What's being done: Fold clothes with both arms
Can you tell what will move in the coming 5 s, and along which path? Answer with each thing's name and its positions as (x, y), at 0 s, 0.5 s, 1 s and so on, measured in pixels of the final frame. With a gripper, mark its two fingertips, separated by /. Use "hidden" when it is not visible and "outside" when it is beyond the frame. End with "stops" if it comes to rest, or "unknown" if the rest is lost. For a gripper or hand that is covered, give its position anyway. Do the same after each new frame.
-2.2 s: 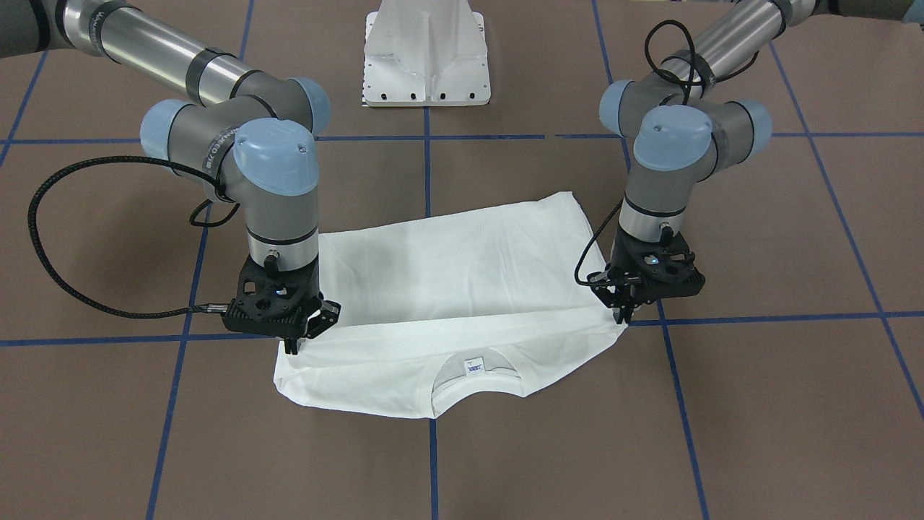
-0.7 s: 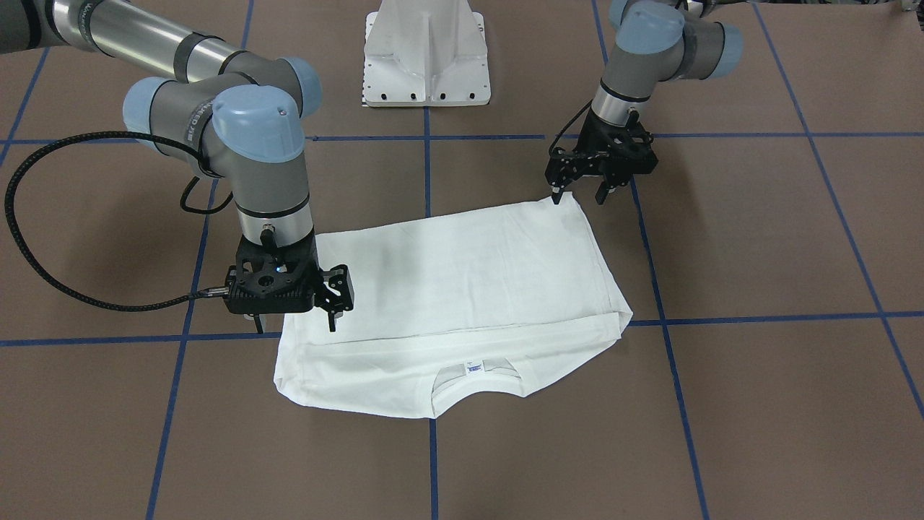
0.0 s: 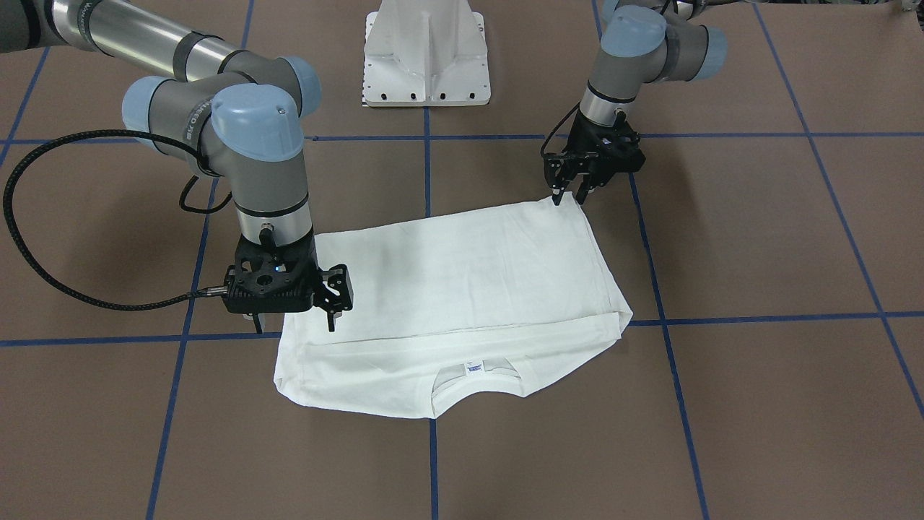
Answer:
white T-shirt: (452, 309) (452, 309) (454, 309) (473, 311) (531, 325) (576, 363) (596, 380) stops
robot's left gripper: (578, 202)/(555, 203) (570, 199)/(552, 199) (561, 198)/(560, 198) (589, 210)/(589, 210) (697, 292)/(696, 292) (752, 439)/(751, 439) (777, 472)/(771, 471) (795, 435)/(731, 426) (796, 427)/(729, 416) stops
robot's right gripper: (330, 328)/(266, 330) (330, 328)/(265, 330) (330, 328)/(265, 330) (330, 328)/(266, 329) (333, 326)/(269, 328) (340, 324)/(276, 326) (357, 317)/(294, 318) (448, 311)/(390, 304) (496, 307)/(449, 300) (501, 306)/(462, 300) (494, 304)/(459, 300)

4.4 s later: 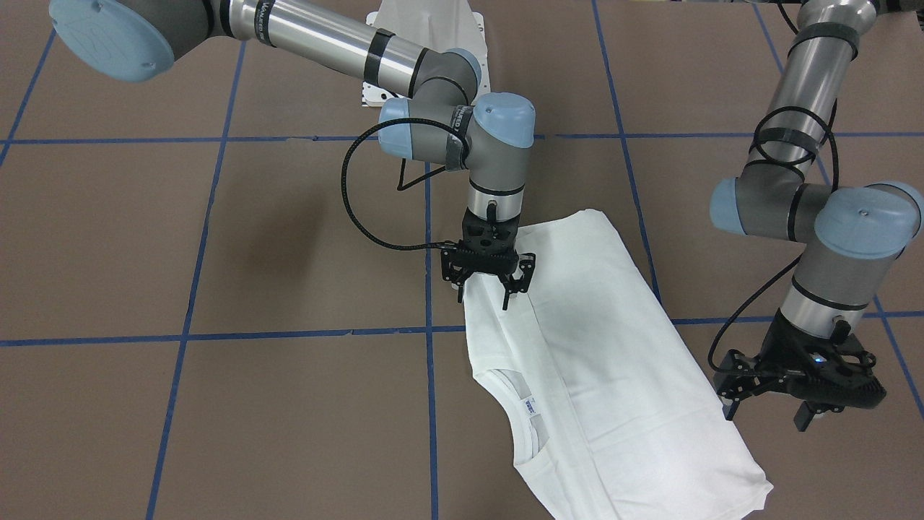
white T-shirt: (596, 380) (596, 380) (596, 380) (596, 380) (596, 380) (594, 378) (570, 368) (497, 339) (471, 315) (470, 305) (469, 305)
robot's right gripper: (504, 307)/(462, 301) (495, 304)/(460, 300) (492, 303)/(460, 299) (487, 303)/(456, 299) (484, 301)/(459, 297) (474, 300)/(469, 300) (454, 295)/(452, 294) (375, 243)/(373, 242) (387, 187)/(386, 187) (398, 186)/(381, 184) (438, 232)/(385, 224)

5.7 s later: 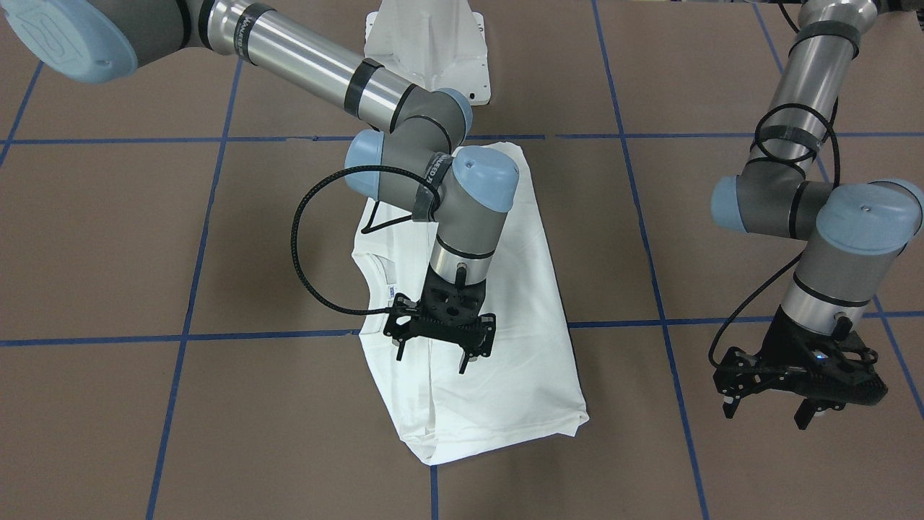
robot's right gripper: (458, 368)/(402, 357) (433, 403)/(377, 390) (442, 406)/(385, 393) (453, 389)/(399, 378) (439, 388)/(386, 377) (421, 388)/(369, 378) (371, 401)/(318, 392) (322, 396)/(265, 393) (412, 341)/(355, 337) (460, 283)/(415, 282) (445, 264)/(412, 262)

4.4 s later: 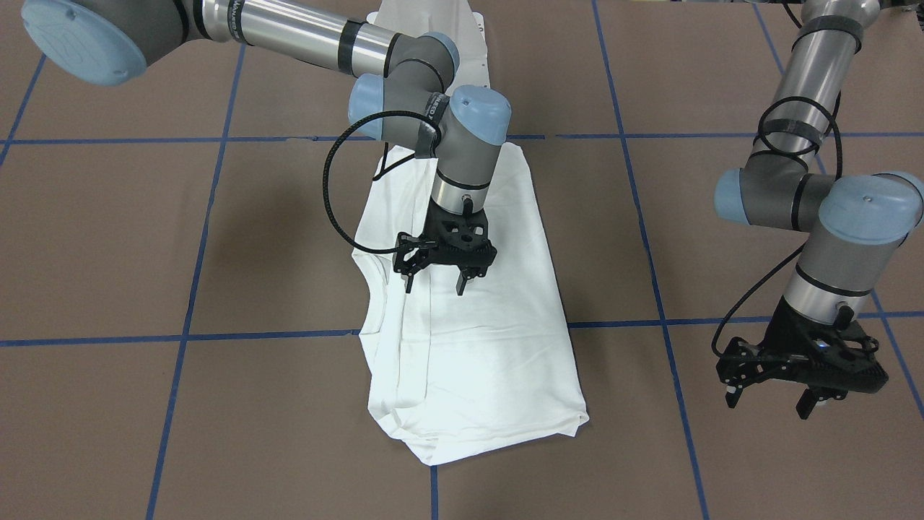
robot's left gripper: (797, 414)/(731, 403) (797, 414)/(731, 403) (798, 414)/(732, 403) (798, 414)/(732, 403) (796, 412)/(730, 402) (795, 412)/(729, 402) (794, 410)/(729, 400) (781, 401)/(717, 389) (727, 306)/(670, 290) (625, 188)/(578, 175) (567, 165)/(526, 162)
robot's right gripper: (456, 295)/(406, 293) (451, 267)/(416, 266) (440, 259)/(408, 258) (429, 256)/(412, 255) (414, 243)/(411, 243) (402, 240)/(401, 240) (356, 240)/(351, 240) (385, 224)/(339, 226) (392, 185)/(339, 193) (383, 158)/(333, 165) (377, 154)/(327, 159)

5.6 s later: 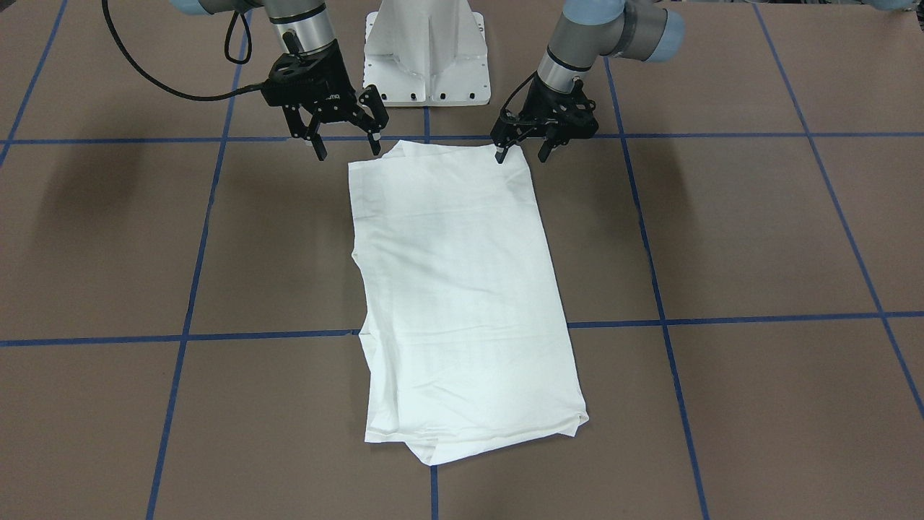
robot's left gripper: (539, 161)/(499, 161) (531, 155)/(495, 155) (521, 155)/(498, 155) (508, 155)/(506, 155) stops
robot's right gripper: (376, 155)/(327, 160) (377, 154)/(328, 159) (378, 152)/(329, 157) (383, 151)/(337, 152) (388, 152)/(353, 144) (400, 161)/(367, 149) (410, 160)/(381, 147) (413, 157)/(385, 145) (411, 158)/(389, 148) (409, 159)/(392, 152) (406, 159)/(406, 159)

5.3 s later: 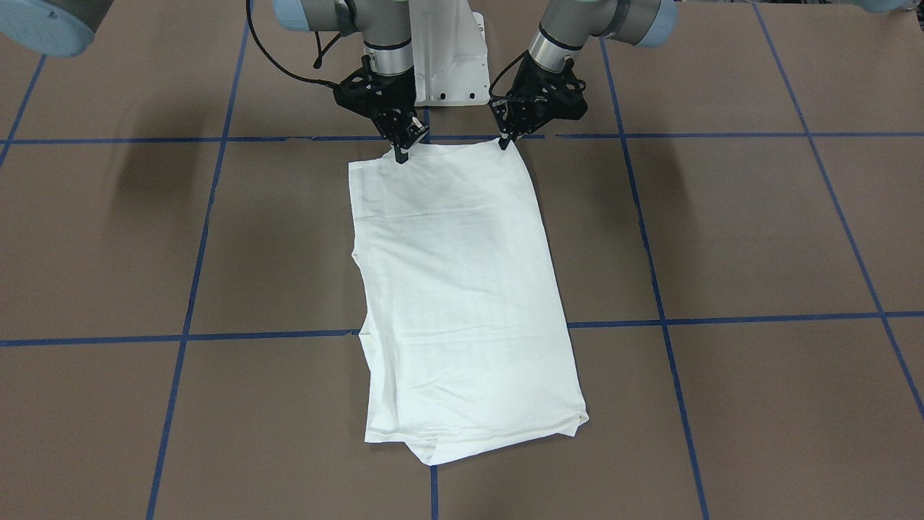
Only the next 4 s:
white T-shirt: (465, 303) (465, 303) (465, 303) (464, 301) (462, 292) (460, 283) (460, 273) (462, 263) (463, 253)
robot's left gripper: (504, 148)/(502, 148) (505, 150)/(503, 150) (505, 150)/(503, 150) (505, 150)/(503, 150) (505, 149)/(503, 149) (502, 143)/(500, 143) (504, 80)/(501, 79) (507, 82)/(505, 81) (545, 174)/(543, 174)
robot's right gripper: (403, 162)/(403, 162) (407, 167)/(392, 160) (408, 171)/(386, 161) (407, 171)/(385, 161) (398, 168)/(395, 167) (394, 163)/(393, 162) (372, 101)/(370, 101) (385, 100)/(383, 99) (410, 152)/(408, 151)

